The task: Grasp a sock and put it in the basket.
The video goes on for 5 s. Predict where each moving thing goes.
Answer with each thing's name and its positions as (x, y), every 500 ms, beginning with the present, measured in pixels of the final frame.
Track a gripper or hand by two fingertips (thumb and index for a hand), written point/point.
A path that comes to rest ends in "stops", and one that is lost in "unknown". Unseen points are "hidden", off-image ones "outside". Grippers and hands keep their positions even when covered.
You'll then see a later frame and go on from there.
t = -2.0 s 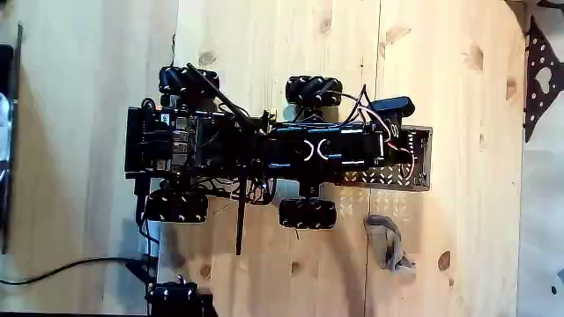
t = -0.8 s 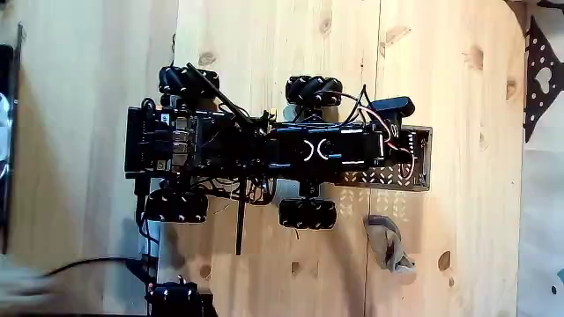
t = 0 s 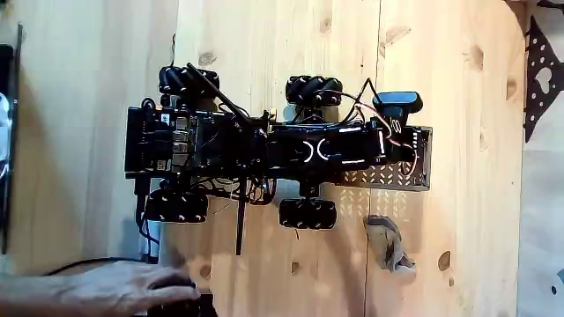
gripper: (422, 150)/(422, 150) (497, 171)/(497, 171) (518, 222)/(518, 222) (516, 257)/(516, 257) (529, 265)/(529, 265) (507, 304)/(508, 304) outside (422, 304)/(422, 304) (409, 290)/(409, 290) (400, 279)/(407, 259) (387, 272)/(392, 247)

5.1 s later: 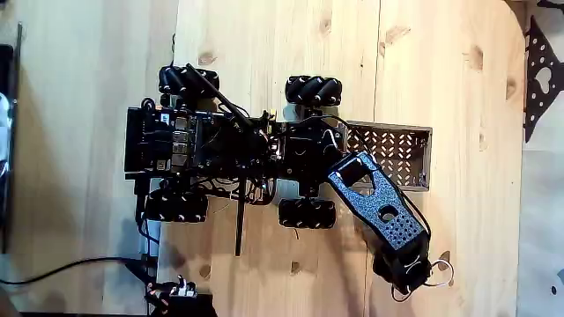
grey sock: hidden hidden (484, 262) (525, 233) hidden hidden hidden (403, 173) stops
human hand: outside outside outside outside (159, 315)/(204, 313) outside (163, 315)/(211, 313) (159, 315)/(206, 309) (155, 314)/(204, 295) (156, 313)/(210, 291) outside
gripper: (387, 273)/(389, 261) (427, 281)/(427, 280) (484, 293)/(485, 292) (498, 219)/(499, 217) (431, 178)/(432, 177) (402, 189)/(403, 182) (408, 182)/(410, 153) (434, 176)/(436, 145) (430, 162)/(434, 133) (412, 162)/(415, 135) (412, 167)/(416, 139)

